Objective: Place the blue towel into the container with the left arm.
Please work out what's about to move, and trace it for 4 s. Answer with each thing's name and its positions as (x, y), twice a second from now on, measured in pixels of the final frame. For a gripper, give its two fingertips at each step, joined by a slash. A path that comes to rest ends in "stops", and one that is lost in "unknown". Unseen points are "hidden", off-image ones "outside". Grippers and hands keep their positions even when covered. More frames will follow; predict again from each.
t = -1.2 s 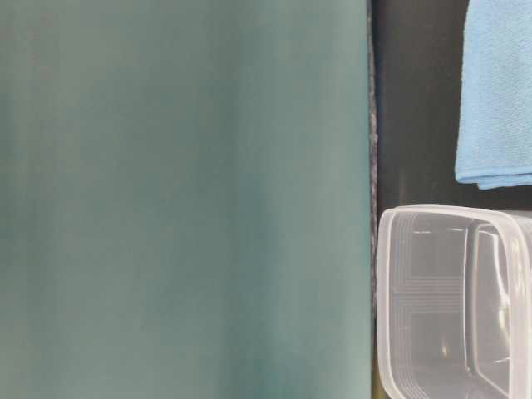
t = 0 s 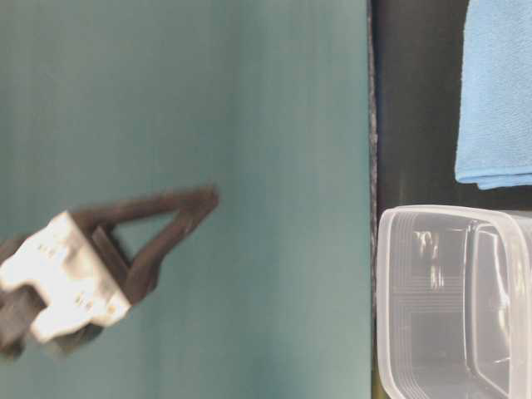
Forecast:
blue towel: (496, 95) (496, 95) (496, 95) (499, 95) (365, 118) (286, 218) (307, 299) (377, 295) (470, 297)
black robot gripper: (217, 199)/(213, 190) (380, 103)/(374, 98) (530, 61)/(525, 52) (530, 74)/(530, 52) (360, 111)/(355, 106) (263, 234)/(256, 228) (287, 322)/(280, 316) (311, 320)/(296, 308) (336, 328)/(311, 305)

